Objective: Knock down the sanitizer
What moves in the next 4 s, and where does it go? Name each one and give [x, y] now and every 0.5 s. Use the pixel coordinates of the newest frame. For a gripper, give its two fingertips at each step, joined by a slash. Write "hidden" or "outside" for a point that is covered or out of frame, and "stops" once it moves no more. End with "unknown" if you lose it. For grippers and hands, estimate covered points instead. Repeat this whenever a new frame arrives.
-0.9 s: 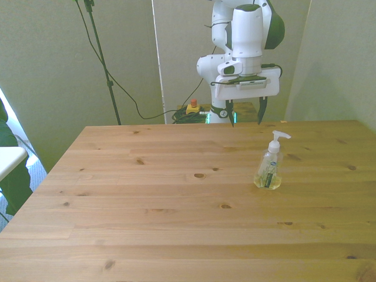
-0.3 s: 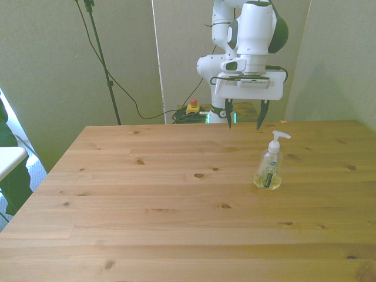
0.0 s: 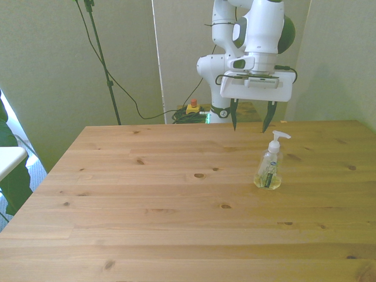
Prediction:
clear sanitizer pump bottle: [270, 165] [270, 165] [270, 165] [270, 166] [271, 168] [276, 206] [278, 216] stops
robot gripper: [235, 131]/[263, 133] [242, 139]/[271, 142] [255, 149]/[276, 150] [261, 156]/[275, 157] [267, 163]/[273, 163] [275, 180]/[277, 181] [278, 192]/[279, 192] [268, 173]/[278, 174] [256, 147]/[276, 149]

